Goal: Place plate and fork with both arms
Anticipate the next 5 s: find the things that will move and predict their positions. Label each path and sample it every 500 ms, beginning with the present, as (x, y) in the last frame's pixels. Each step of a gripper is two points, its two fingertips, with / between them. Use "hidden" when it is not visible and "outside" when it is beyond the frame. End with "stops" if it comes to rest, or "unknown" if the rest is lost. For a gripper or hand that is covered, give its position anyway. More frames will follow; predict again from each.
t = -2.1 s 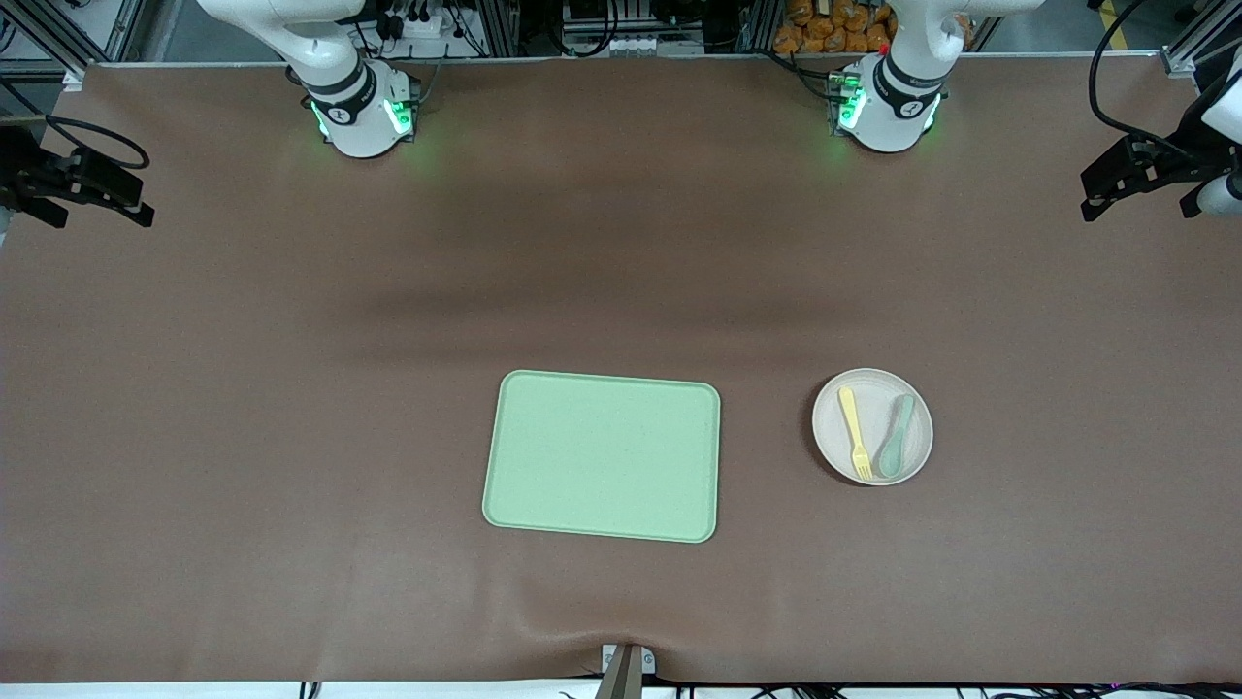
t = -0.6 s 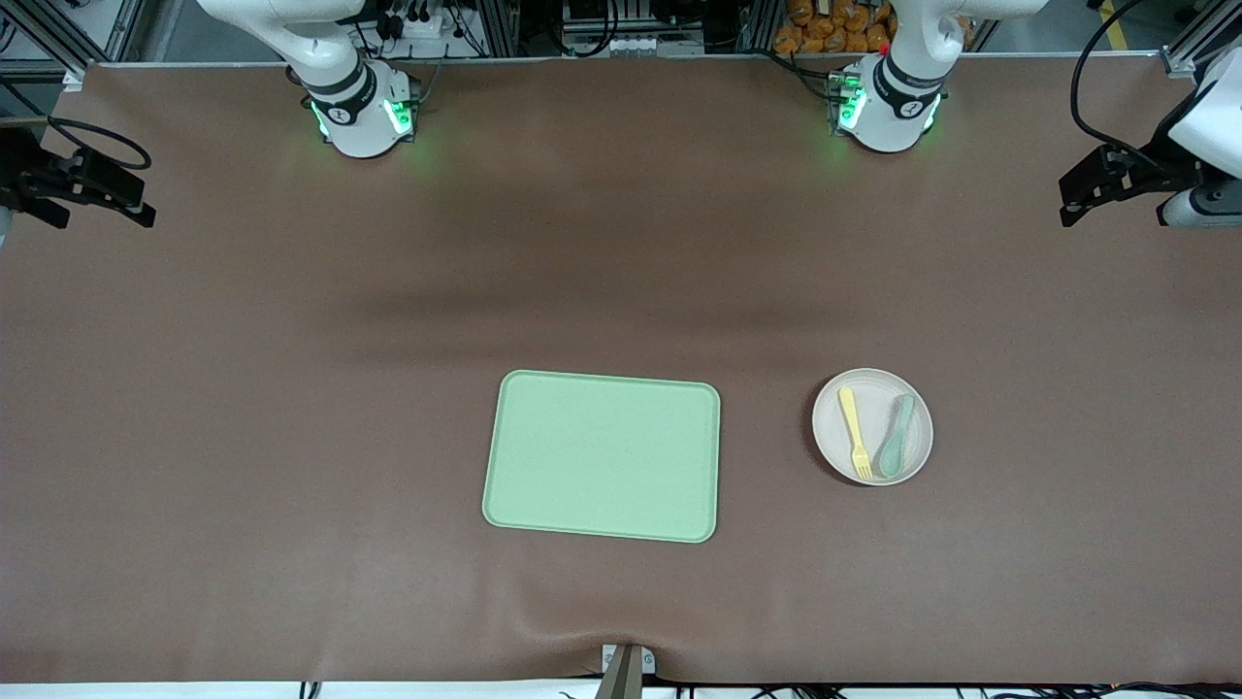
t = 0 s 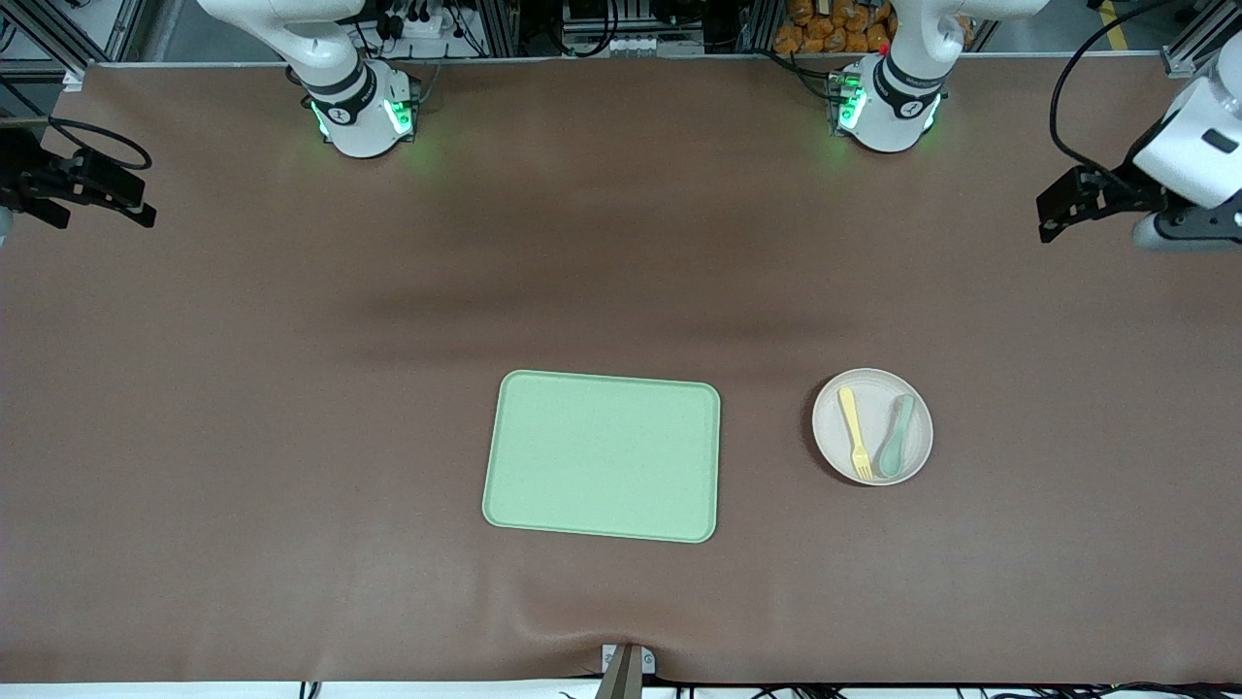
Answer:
round beige plate: (871, 427) (871, 427) (871, 427) (871, 427) (871, 427) (875, 427) (875, 427) (872, 431) (853, 449) (824, 461) (741, 445)
yellow fork: (856, 433) (856, 433) (856, 433) (856, 433) (856, 433) (860, 435) (860, 435) (858, 439) (846, 458) (822, 471) (739, 457)
grey-green spoon: (897, 437) (897, 437) (897, 437) (897, 437) (897, 437) (900, 439) (900, 439) (898, 441) (882, 454) (856, 461) (776, 445)
robot's left gripper: (1042, 241)/(1128, 240) (991, 344)/(1067, 344) (950, 415)/(1011, 411) (926, 412)/(981, 405) (904, 440)/(954, 431) (906, 447)/(944, 440) (912, 451)/(948, 444) (919, 447)/(947, 442) (911, 447)/(914, 446) (884, 448)/(886, 448) (804, 431)/(806, 431)

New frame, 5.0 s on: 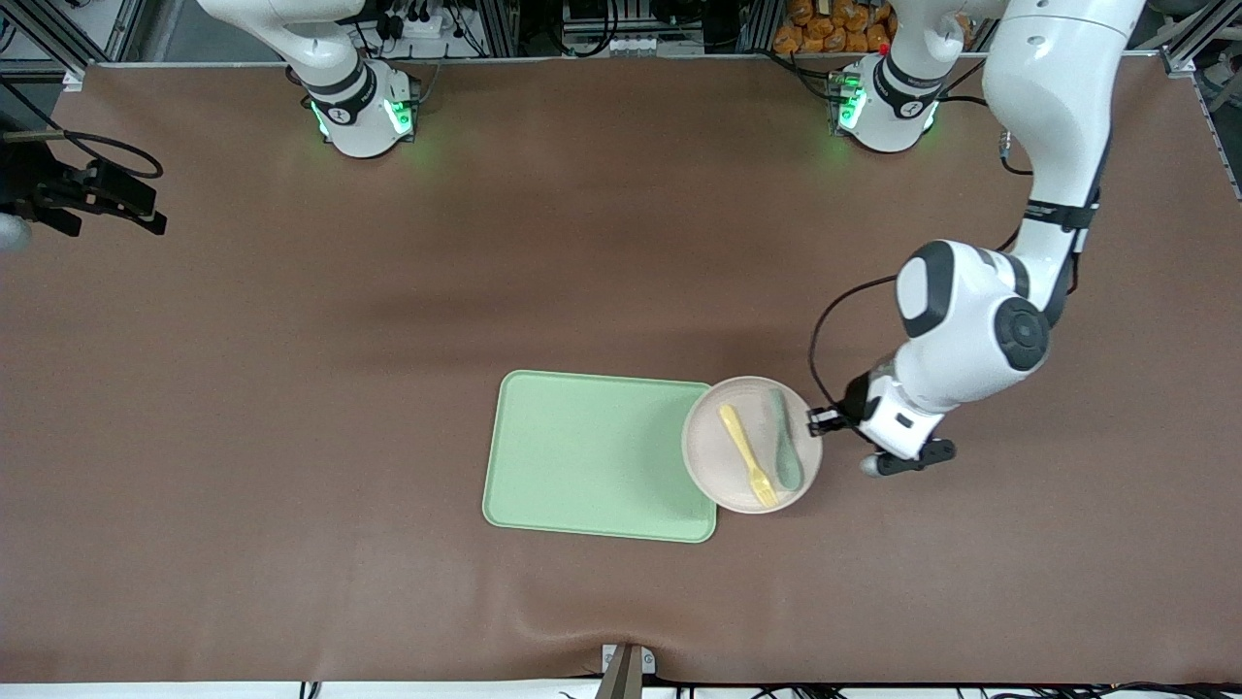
round beige plate: (751, 445) (655, 449) (646, 458) (650, 452) (641, 441) (631, 431) stops
yellow fork: (749, 456) (653, 459) (642, 468) (646, 462) (637, 453) (627, 441) stops
grey-green spoon: (786, 445) (688, 445) (675, 456) (679, 452) (670, 443) (660, 433) stops
robot's left gripper: (815, 433)/(817, 433) (711, 434)/(714, 434) (700, 449)/(702, 449) (704, 447)/(706, 447) (695, 439)/(697, 439) (685, 430)/(687, 430) (674, 431)/(694, 428) (704, 434)/(758, 424) (872, 354)/(939, 342) (933, 298)/(1011, 289) (980, 256)/(1066, 259)
robot's right gripper: (82, 229)/(160, 227) (171, 282)/(243, 275) (262, 348)/(326, 337) (270, 359)/(332, 349) (269, 362)/(332, 350) (288, 379)/(348, 363) (393, 429)/(447, 398) (546, 446)/(589, 409) (593, 451)/(632, 417) (599, 450)/(631, 423) (617, 444)/(624, 438)

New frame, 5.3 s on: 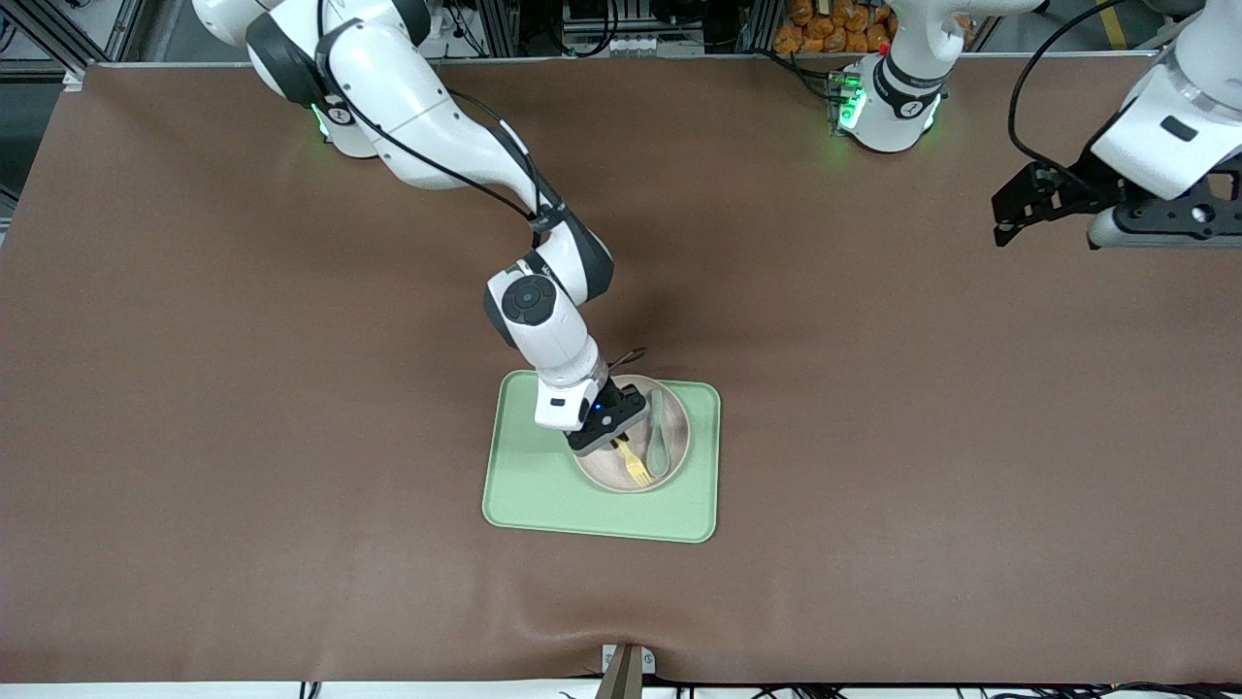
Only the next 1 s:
yellow fork: (625, 449) (584, 449) (543, 449)
robot's left gripper: (995, 245)/(1080, 247) (1015, 228)/(1100, 227) (1014, 229)/(1098, 228)
robot's right gripper: (615, 444)/(623, 439) (552, 452)/(562, 450) (519, 438)/(542, 441)

